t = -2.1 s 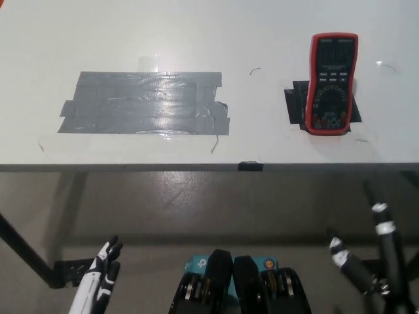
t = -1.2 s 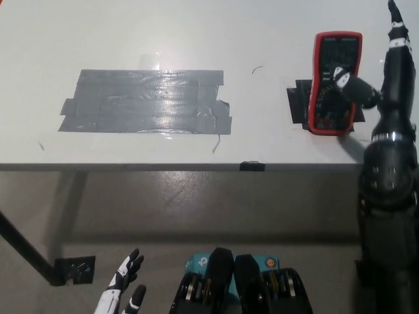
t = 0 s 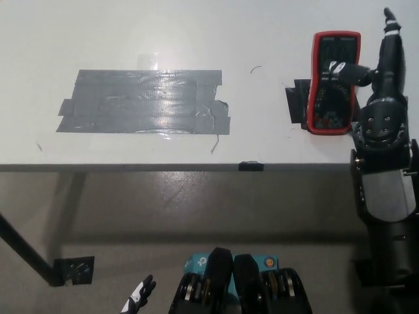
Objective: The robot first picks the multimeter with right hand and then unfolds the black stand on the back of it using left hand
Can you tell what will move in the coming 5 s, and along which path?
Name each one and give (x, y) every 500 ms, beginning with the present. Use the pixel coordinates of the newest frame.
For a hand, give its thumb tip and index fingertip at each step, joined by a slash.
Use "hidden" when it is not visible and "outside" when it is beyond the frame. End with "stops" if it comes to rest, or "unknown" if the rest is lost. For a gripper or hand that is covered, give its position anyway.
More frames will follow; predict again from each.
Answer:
red multimeter: (334, 83) (334, 83) (334, 83) (334, 83) (334, 83) (334, 83) (334, 83) (334, 83) (333, 83) (332, 83) (332, 74)
left robot hand: (156, 313)/(155, 283) (156, 313)/(155, 293) (157, 313)/(156, 300) (158, 313)/(157, 304) (160, 313)/(159, 304) (162, 313)/(161, 304) (161, 313)/(161, 302) (162, 313)/(161, 304) (164, 313)/(163, 305) (168, 313)/(167, 303) (171, 313)/(169, 299)
right robot hand: (327, 65)/(386, 9) (319, 85)/(374, 34) (319, 80)/(375, 30) (316, 74)/(373, 24) (310, 70)/(366, 19) (304, 54)/(361, 7) (301, 44)/(357, 0) (304, 56)/(359, 6) (305, 67)/(360, 18) (303, 67)/(360, 28) (309, 49)/(367, 28)

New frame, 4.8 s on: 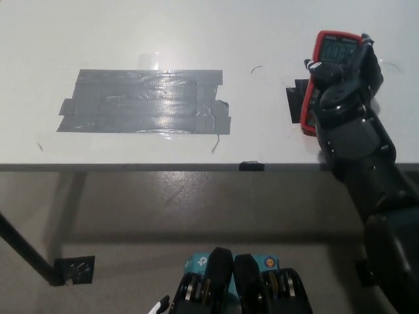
red multimeter: (332, 84) (333, 60) (322, 55) (318, 133) (313, 162) (304, 149) (309, 149) (315, 166) (324, 175) (340, 167) (355, 160)
left robot hand: (170, 313)/(168, 302) (174, 313)/(170, 296) (174, 313)/(168, 295) (185, 313)/(166, 266) (191, 258)/(169, 191) (189, 220)/(169, 138) (160, 209)/(164, 91) (152, 260)/(173, 74) (155, 301)/(203, 86) (160, 306)/(234, 120) (161, 310)/(211, 140)
right robot hand: (306, 61)/(363, 35) (313, 31)/(372, 18) (320, 16)/(367, 27) (329, 98)/(357, 118) (331, 126)/(349, 131) (330, 111)/(329, 113) (346, 105)/(308, 76) (360, 119)/(293, 68) (376, 126)/(290, 63) (401, 117)/(307, 50) (418, 109)/(322, 36)

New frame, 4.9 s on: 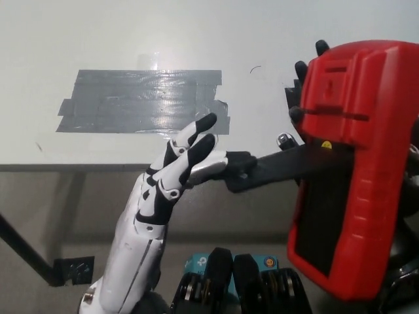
red multimeter: (354, 167) (363, 132) (379, 98) (399, 80) (392, 76) (361, 69) (333, 75) (310, 82) (298, 90) (296, 92) (296, 92)
left robot hand: (159, 309)/(212, 137) (171, 313)/(208, 151) (195, 313)/(232, 179) (164, 313)/(200, 181) (139, 313)/(171, 178) (145, 313)/(177, 184) (147, 313)/(180, 185) (149, 313)/(182, 184) (156, 313)/(187, 180) (163, 313)/(195, 178) (171, 313)/(199, 170)
right robot hand: (418, 116)/(321, 42) (418, 80)/(327, 14) (418, 46)/(350, 1) (418, 37)/(393, 3) (406, 35)/(413, 19) (363, 28)/(394, 32) (310, 46)/(353, 38) (287, 73)/(323, 53) (286, 105)/(311, 73) (288, 103)/(304, 60) (270, 71)/(290, 20)

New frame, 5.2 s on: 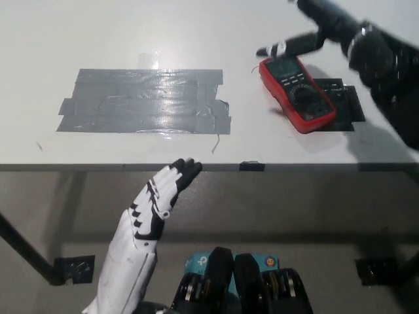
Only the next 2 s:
left robot hand: (175, 313)/(200, 166) (191, 251)/(187, 135) (165, 212)/(160, 151) (147, 260)/(145, 224) (148, 268)/(147, 234)
right robot hand: (257, 53)/(283, 0) (261, 176)/(266, 107) (272, 232)/(294, 152) (289, 277)/(319, 208) (290, 287)/(318, 217)

